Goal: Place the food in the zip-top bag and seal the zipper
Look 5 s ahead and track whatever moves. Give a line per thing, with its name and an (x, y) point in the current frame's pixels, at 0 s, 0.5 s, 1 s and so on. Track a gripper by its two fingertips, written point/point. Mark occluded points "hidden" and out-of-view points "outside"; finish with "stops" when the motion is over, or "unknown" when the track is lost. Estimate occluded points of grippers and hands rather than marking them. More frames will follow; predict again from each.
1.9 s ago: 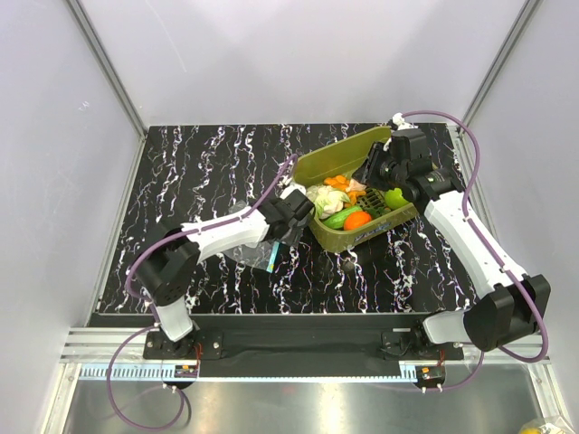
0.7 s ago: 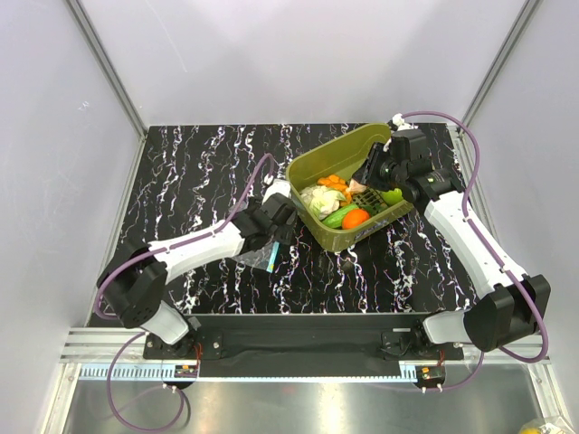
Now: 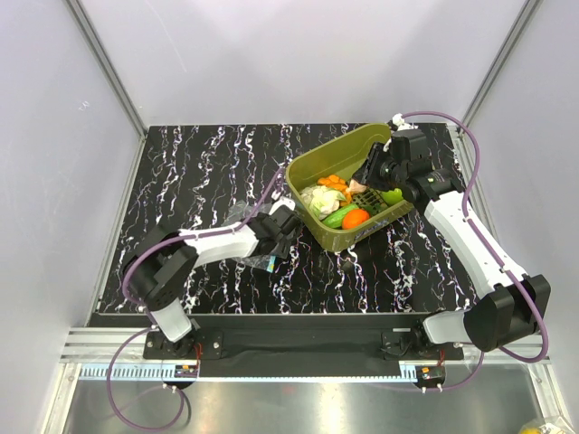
clear zip-top bag with blue zipper: (252, 237) (252, 235) (259, 221) (267, 207) (262, 203) (260, 203) (261, 197) (265, 192) (258, 189) (252, 186) (250, 187)
pale pink garlic bulb: (357, 185) (357, 185) (328, 189) (294, 194) (279, 197) (270, 188) (268, 187) (269, 190) (262, 189) (257, 187) (256, 188)
robot's left gripper: (261, 242)/(279, 248) (270, 240)/(275, 242) (266, 217)/(266, 217) (274, 200)/(274, 200) (270, 199)/(270, 199) (277, 188)/(277, 188) (264, 186)/(264, 186) (260, 191)/(260, 191) (250, 184)/(250, 184) (247, 186)/(247, 186) (245, 189)/(245, 189)
robot's right gripper: (355, 176)/(363, 178) (355, 176)/(363, 178) (326, 183)/(332, 183) (286, 186)/(291, 185) (273, 188)/(279, 187) (267, 184)/(285, 182) (294, 157)/(317, 158) (349, 163)/(368, 174) (344, 184)/(362, 199) (341, 178)/(346, 185) (340, 168)/(343, 172)

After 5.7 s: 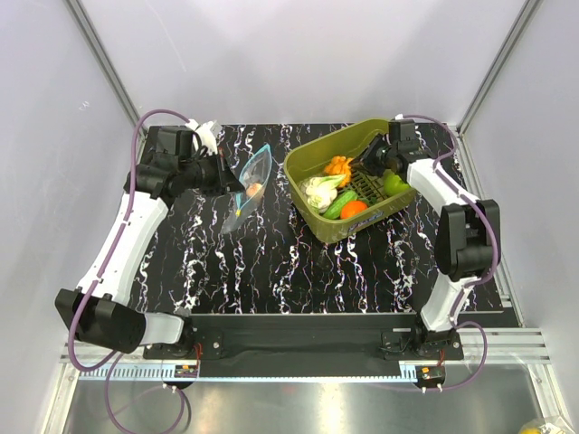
clear zip-top bag with blue zipper: (248, 189) (247, 192) (251, 194) (250, 196) (250, 194) (251, 189) (252, 192) (252, 196) (252, 197) (261, 204) (265, 210)
pale pink garlic bulb: (254, 190) (252, 194) (256, 196) (254, 197) (255, 194) (255, 190) (257, 193) (256, 194) (253, 191) hidden (249, 217)
knobbly orange ginger root: (338, 170) (352, 174) (349, 175) (347, 174) (339, 173) (339, 164) (329, 159) (303, 172) (279, 188) (279, 194) (269, 207)
robot's left gripper: (243, 188)/(243, 188) (244, 188)/(244, 188) (247, 191)/(247, 191) (245, 192)/(245, 192) (246, 189)/(246, 189) (248, 184)/(248, 184) (248, 188)/(248, 188) (252, 190)/(252, 190) (249, 198)/(249, 198) (271, 202)/(271, 202) (281, 199)/(281, 199)
robot's right gripper: (351, 164)/(352, 166) (355, 149)/(372, 159) (348, 171)/(372, 177) (348, 179)/(369, 182) (354, 179)/(354, 179) (353, 159)/(353, 159) (354, 152)/(354, 152) (318, 177)/(318, 177) (296, 180)/(296, 180) (287, 186)/(287, 186) (288, 195)/(288, 195)

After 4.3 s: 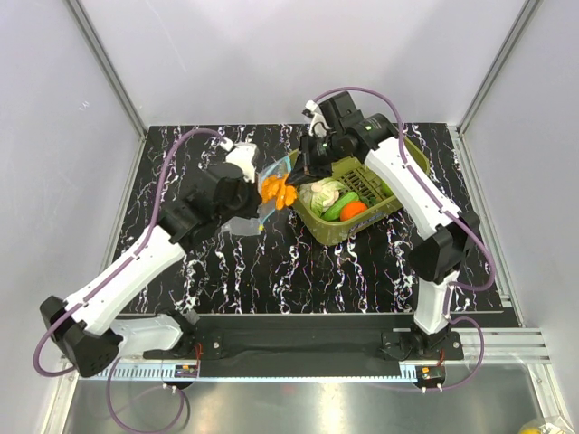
clear zip-top bag with blue zipper: (257, 200) (265, 210) (266, 211) (271, 209) (271, 211) (271, 213) (271, 210) (273, 203) (271, 204) (265, 206) (270, 212)
knobbly orange ginger root: (278, 190) (275, 202) (264, 213) (272, 211) (273, 214) (273, 215) (274, 212) (275, 204) (269, 206) (260, 213) (261, 224)
green apple: (395, 183) hidden hidden (395, 183) (396, 183) (400, 183) (379, 171) (324, 161) (285, 185) (276, 197) (274, 205)
robot's left gripper: (261, 199)/(261, 199) (280, 202)/(280, 202) (267, 199)/(267, 199) (264, 206)/(264, 206) (265, 207)/(265, 207) (264, 207)/(264, 207) (263, 203)/(263, 203) (269, 193)/(269, 193) (271, 190)/(271, 190) (265, 185)/(265, 185) (265, 193)/(265, 193)
robot's right gripper: (289, 184)/(289, 184) (289, 197)/(289, 197) (280, 186)/(296, 188) (329, 151)/(350, 158) (382, 171)/(412, 175) (390, 183)/(417, 184) (385, 162)/(408, 167) (304, 160)/(326, 159) (275, 187)/(294, 184) (263, 208)/(282, 204) (265, 201)/(288, 196)

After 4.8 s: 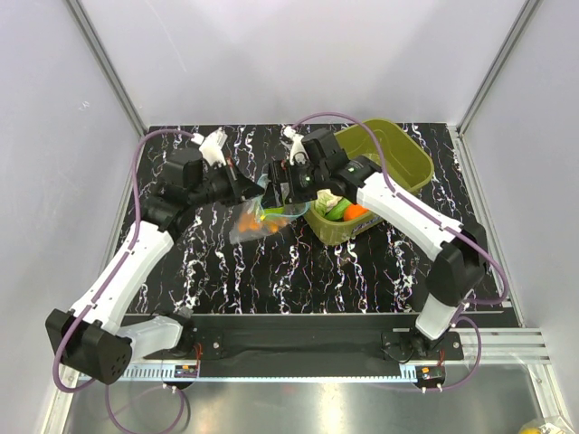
clear zip-top bag with blue zipper: (268, 212) (273, 212) (273, 211) (268, 225) (254, 218) (244, 217) (243, 218) (251, 226) (255, 239) (258, 242) (264, 239)
knobbly orange ginger root: (260, 223) (264, 226) (265, 224) (267, 240) (254, 232) (240, 232) (240, 232) (247, 239) (252, 252) (256, 257) (266, 254)
green apple: (273, 205) (275, 205) (273, 203) (266, 222) (249, 214) (238, 214) (237, 215) (247, 221) (250, 233) (254, 239) (263, 237)
olive green plastic basket: (359, 181) (359, 181) (359, 181) (359, 181) (359, 181) (373, 201) stops
white cauliflower: (325, 194) (325, 194) (325, 194) (325, 194) (325, 194) (337, 215) stops
green cucumber: (344, 206) (344, 206) (344, 206) (344, 206) (344, 206) (358, 230) stops
round orange fruit: (357, 212) (357, 212) (357, 212) (357, 212) (357, 212) (374, 236) stops
robot's left gripper: (264, 189)/(264, 189) (267, 191)/(267, 191) (265, 188)/(265, 188) (260, 209)/(260, 209) (238, 201)/(238, 201) (238, 196)/(238, 196) (237, 199)/(237, 199) (244, 207)/(244, 207) (244, 219)/(244, 219) (247, 222)/(247, 222) (237, 221)/(256, 218)
robot's right gripper: (262, 206)/(284, 201) (294, 183)/(310, 182) (305, 193)/(308, 193) (281, 181)/(298, 180) (344, 179)/(360, 182) (380, 215)/(396, 218) (342, 167)/(357, 171) (269, 210)/(279, 205) (272, 210)/(289, 197) (272, 222)/(281, 211) (289, 244)/(289, 244)

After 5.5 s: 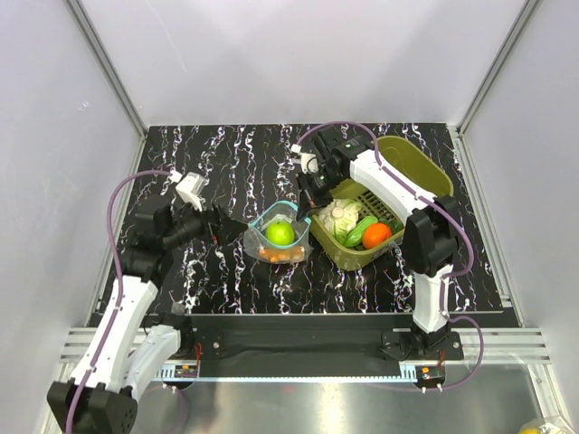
clear zip-top bag with blue zipper: (279, 235) (279, 235) (281, 232) (281, 218) (278, 214) (277, 214) (276, 215) (276, 216) stops
pale pink garlic bulb: hidden hidden hidden hidden hidden hidden hidden hidden (286, 236) (283, 240) (274, 240)
knobbly orange ginger root: (281, 253) (282, 253) (284, 249) (280, 236) (276, 230) (276, 231) (275, 232) (275, 232) (274, 233) (273, 235) (268, 234)
green apple: (280, 233) (280, 233) (282, 230) (281, 218) (277, 213) (275, 212) (274, 214) stops
robot's left gripper: (226, 217)/(247, 225) (235, 229)/(251, 239) (250, 231)/(255, 234) (257, 217)/(257, 217) (260, 212)/(260, 212) (260, 211)/(260, 211) (260, 212)/(260, 212) (260, 212)/(260, 212) (252, 209)/(260, 216) (254, 209)/(258, 213) (260, 203)/(260, 203)
robot's right gripper: (298, 221)/(298, 221) (298, 218)/(298, 218) (300, 216)/(300, 216) (292, 201)/(304, 197) (269, 198)/(276, 186) (261, 195)/(263, 182) (259, 202)/(259, 191) (260, 201)/(260, 199) stops

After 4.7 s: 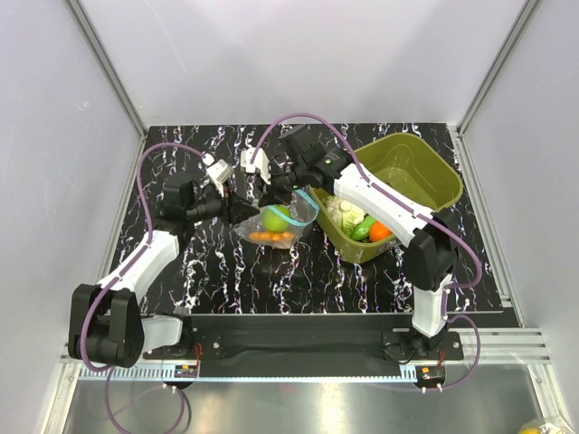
clear zip-top bag with blue zipper: (276, 219) (271, 219) (259, 221) (247, 223) (246, 221) (265, 226) (287, 245) (286, 259) (286, 257) stops
pale pink garlic bulb: (281, 241) (270, 239) (251, 241) (235, 243) (232, 242) (253, 245) (280, 267) (281, 289) (280, 286) stops
knobbly orange ginger root: (272, 235) (266, 233) (253, 233) (240, 235) (237, 233) (254, 236) (277, 256) (278, 274) (276, 269) stops
green apple: (276, 218) (269, 217) (256, 217) (245, 218) (245, 217) (267, 224) (292, 244) (291, 259) (291, 257) (290, 254) (288, 252)
robot's left gripper: (255, 206)/(259, 210) (260, 202)/(260, 202) (254, 200)/(254, 200) (252, 198)/(252, 198) (250, 193)/(250, 193) (252, 193)/(252, 194) (262, 208)/(267, 220) (264, 210)/(272, 226) (270, 210)/(275, 224) (281, 220)/(281, 220) (274, 221)/(274, 221)
robot's right gripper: (259, 203)/(259, 203) (260, 203)/(260, 203) (261, 202)/(261, 202) (259, 199)/(259, 199) (255, 196)/(255, 196) (261, 200)/(261, 200) (280, 225)/(280, 225) (282, 229)/(282, 229) (281, 225)/(281, 225) (280, 225)/(280, 225) (284, 227)/(284, 227)

